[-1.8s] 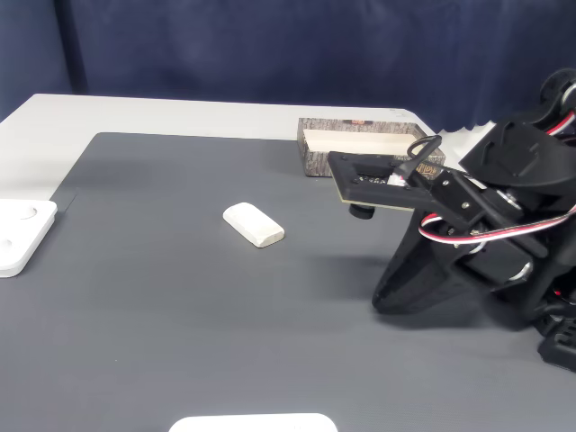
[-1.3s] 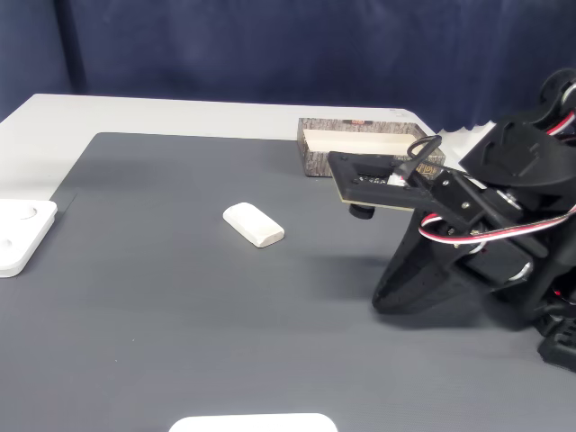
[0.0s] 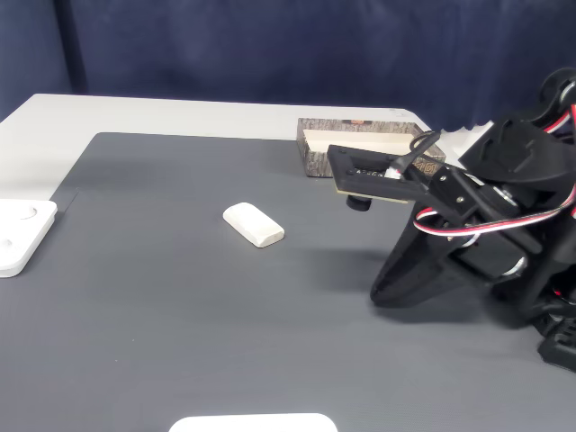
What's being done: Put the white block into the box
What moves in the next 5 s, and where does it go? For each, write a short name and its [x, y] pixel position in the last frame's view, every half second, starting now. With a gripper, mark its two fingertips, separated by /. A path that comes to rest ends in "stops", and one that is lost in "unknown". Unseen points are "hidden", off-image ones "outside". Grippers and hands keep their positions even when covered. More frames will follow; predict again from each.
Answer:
gripper: [380, 302]/[380, 302] [382, 271]/[381, 271] [365, 164]/[365, 164] [331, 140]/[332, 139] [298, 156]/[301, 153] [260, 161]/[260, 160] [247, 179]/[247, 179] stops

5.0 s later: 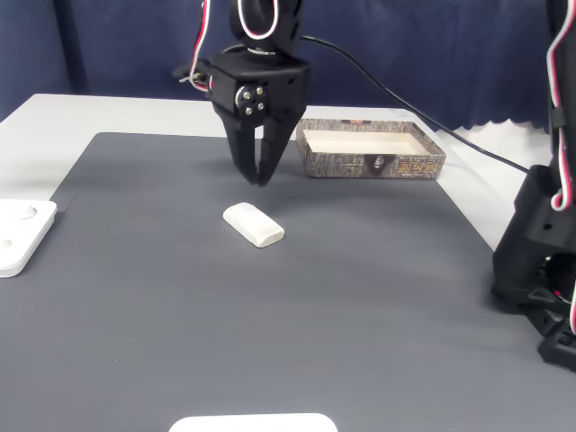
gripper: [244, 183]/[244, 183] [251, 187]/[252, 174] [261, 202]/[264, 184] [255, 208]/[260, 191] [256, 209]/[263, 189] [261, 215]/[265, 193] [257, 220]/[259, 197] [257, 220]/[257, 200] [252, 224]/[251, 206] [243, 228]/[242, 217] [241, 223]/[240, 212]

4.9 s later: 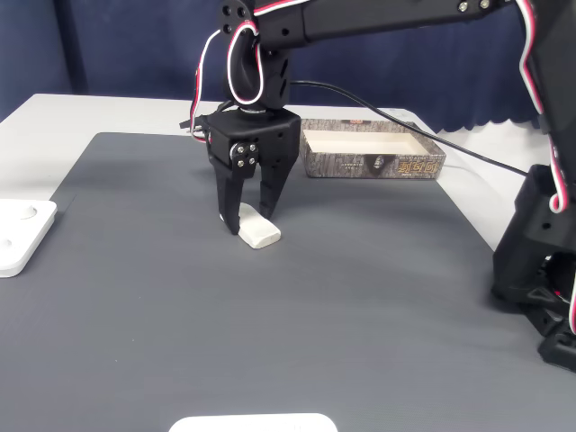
white block: [250, 226] [264, 210] [278, 194] [300, 174] [353, 133] [373, 124] [375, 127] [375, 132] [371, 139] [366, 144] [360, 148]
gripper: [242, 226]/[241, 215] [262, 197]/[261, 187] [273, 184]/[272, 174] [289, 172]/[289, 162] [343, 131]/[351, 126] [364, 116]/[376, 115] [362, 119]/[376, 121] [365, 109]/[375, 116] [361, 126]/[369, 133] [351, 132]/[359, 140] [346, 135]/[357, 144]

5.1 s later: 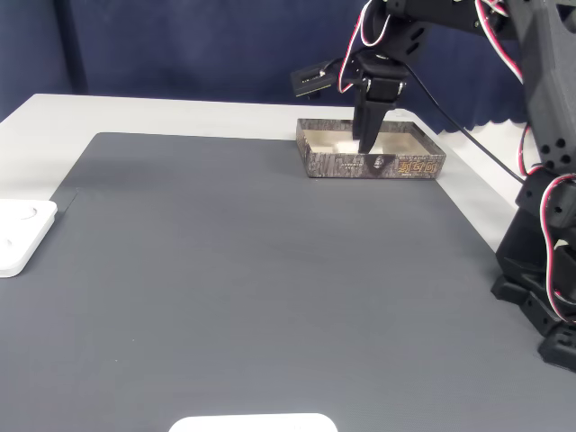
gripper: [346, 135]/[360, 147] [346, 134]/[367, 152] [351, 105]/[373, 124] [338, 92]/[363, 109] [273, 115]/[299, 127] [291, 176]/[292, 176] [323, 198]/[323, 197] [311, 229]/[310, 226] [352, 265]/[352, 265] [377, 300]/[376, 299] [384, 317]/[384, 316]

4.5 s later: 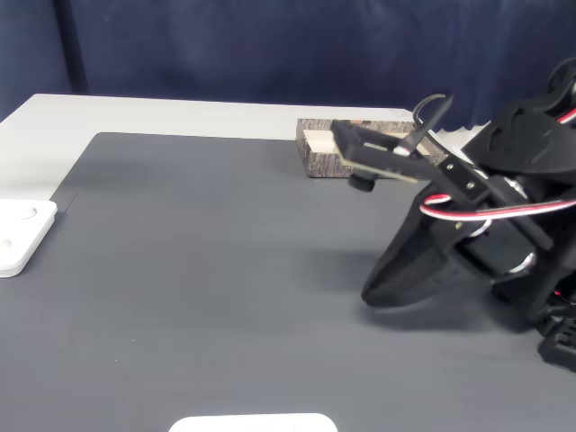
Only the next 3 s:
gripper: [377, 300]/[376, 299] [384, 317]/[384, 316] [385, 312]/[385, 312] stops

